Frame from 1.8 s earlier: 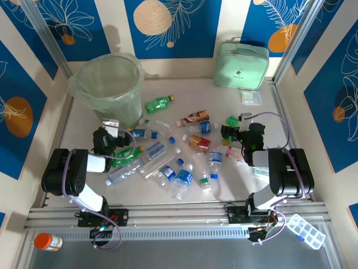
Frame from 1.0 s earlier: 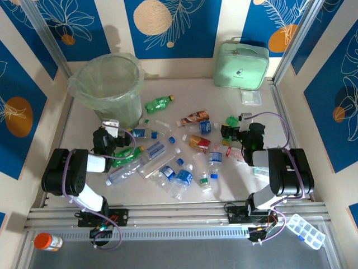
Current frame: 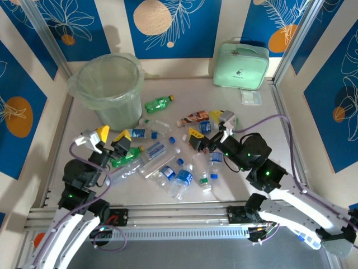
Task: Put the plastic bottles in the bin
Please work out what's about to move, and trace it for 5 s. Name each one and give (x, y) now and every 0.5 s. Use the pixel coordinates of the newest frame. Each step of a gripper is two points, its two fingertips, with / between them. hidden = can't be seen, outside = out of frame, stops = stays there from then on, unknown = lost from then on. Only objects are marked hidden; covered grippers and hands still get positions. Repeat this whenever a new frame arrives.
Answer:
clear bottle with blue label and blue cap: (215, 161) (215, 161) (214, 161) (213, 160) (208, 151) (194, 133) (195, 133) (196, 133) (196, 133) (195, 134) (176, 113)
robot's left gripper: (109, 126)/(126, 130) (125, 155)/(140, 148) (131, 154)/(147, 148) (137, 154)/(153, 149) (136, 153)/(152, 148) (126, 150)/(139, 147) (166, 151)/(172, 154) (189, 152)/(191, 159) (196, 155)/(198, 162) (194, 155)/(196, 158) (185, 145)/(188, 147)
robot's right gripper: (191, 127)/(211, 113) (203, 146)/(223, 147) (214, 155)/(230, 158) (210, 156)/(221, 158) (207, 149)/(217, 150) (181, 125)/(190, 123) (184, 127)/(190, 127) (189, 131)/(194, 130) (190, 131)/(195, 131) (190, 131)/(194, 131) (193, 137)/(208, 137)

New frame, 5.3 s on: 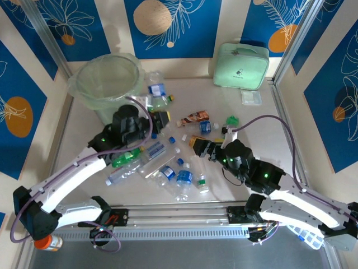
robot's left gripper: (163, 113)/(168, 113) (119, 78)/(123, 74) (120, 82)/(124, 78) (124, 98)/(127, 94) (123, 107)/(129, 96) (113, 89)/(121, 77) (126, 113)/(140, 106) (150, 156)/(163, 158) (155, 153)/(166, 158) stops
robot's right gripper: (197, 139)/(216, 139) (190, 141)/(212, 141) (187, 142)/(209, 142) (190, 140)/(211, 142) (189, 140)/(211, 141) (189, 139)/(211, 140) (195, 137)/(217, 138) (199, 135)/(221, 138) (204, 142)/(223, 141) (193, 162)/(211, 157) (192, 162)/(207, 157)

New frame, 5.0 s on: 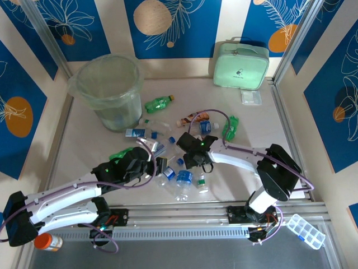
clear bottle with green label: (199, 173) (201, 170) (196, 151) (195, 147) (192, 147) (189, 148) (187, 148) (168, 127) (132, 79) (121, 68) (115, 75)
robot's left gripper: (153, 154)/(165, 159) (153, 154)/(166, 158) (162, 153)/(175, 160) (182, 146)/(196, 156) (187, 148)/(199, 158) (184, 146)/(195, 153) (186, 146)/(195, 152) (172, 131)/(183, 135) (128, 76)/(140, 71) (114, 64)/(124, 56) (112, 81)/(121, 73)
robot's right gripper: (192, 162)/(207, 157) (194, 160)/(206, 156) (195, 137)/(205, 138) (196, 136)/(205, 138) (192, 136)/(200, 138) (186, 138)/(194, 139) (184, 137)/(198, 138) (205, 132)/(219, 134) (197, 138)/(212, 141) (187, 141)/(203, 141) (186, 140)/(203, 140)

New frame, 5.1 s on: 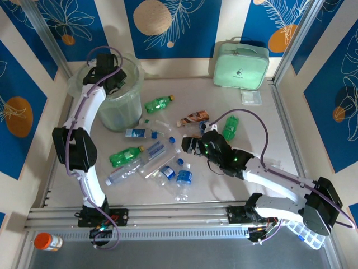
clear bottle with green label: (114, 77) (114, 85) hidden hidden hidden hidden hidden hidden hidden hidden hidden
clear bottle with blue label and white cap: (184, 182) (184, 182) (184, 182) (184, 182) (184, 182) (184, 182) (184, 182) (185, 181) (185, 181) (181, 176) (176, 170)
robot's left gripper: (110, 83)/(119, 75) (112, 96)/(120, 88) (112, 99)/(123, 88) (106, 87)/(118, 75) (120, 110)/(135, 102) (155, 158)/(170, 161) (169, 176)/(184, 183) (181, 177)/(196, 184) (182, 181)/(195, 187) (183, 180)/(193, 185) (172, 171)/(183, 175)
robot's right gripper: (186, 140)/(203, 140) (187, 140)/(204, 140) (187, 139)/(205, 140) (188, 140)/(205, 140) (190, 137)/(208, 138) (206, 131)/(223, 137) (212, 131)/(228, 138) (211, 131)/(228, 139) stops

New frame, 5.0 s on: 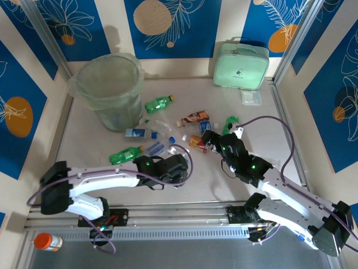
clear bottle with blue label and white cap: (176, 170) (155, 138) (130, 101) (115, 79) (113, 79) hidden hidden hidden hidden hidden hidden
robot's left gripper: (172, 171)/(182, 175) (147, 143)/(159, 144) (125, 94)/(136, 90) (113, 72)/(122, 65) (113, 86)/(120, 79) (117, 99)/(122, 91) (119, 106)/(125, 94) (118, 107)/(126, 93) (112, 92)/(121, 78) (115, 102)/(129, 91) (142, 138)/(157, 137)
robot's right gripper: (209, 132)/(225, 138) (191, 138)/(206, 136) (186, 140)/(203, 137) (181, 143)/(198, 139) (181, 140)/(199, 137) (182, 140)/(201, 138) (182, 140)/(201, 138) (180, 140)/(199, 137) (180, 138)/(199, 136) (180, 141)/(198, 137) (182, 139)/(199, 135)

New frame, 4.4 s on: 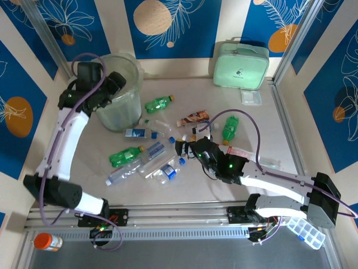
green bottle with yellow cap: (230, 129) hidden hidden hidden hidden (227, 130) (216, 134) (205, 138) (196, 141) (187, 143) (178, 146)
robot's left gripper: (110, 95)/(122, 82) (135, 131)/(150, 127) (155, 144)/(170, 148) (155, 145)/(169, 149) (146, 142)/(162, 144) (146, 142)/(161, 144) (144, 142)/(160, 144) (167, 146)/(181, 154) (184, 152)/(193, 163) (182, 150)/(190, 160) (182, 152)/(187, 160)
robot's right gripper: (180, 140)/(199, 136) (181, 140)/(198, 135) (197, 130)/(215, 129) (230, 118)/(247, 124) (227, 122)/(242, 127) (226, 124)/(236, 128) (226, 110)/(236, 114) (203, 125)/(212, 126) (187, 136)/(194, 135) (179, 144)/(184, 140) (175, 147)/(181, 142)

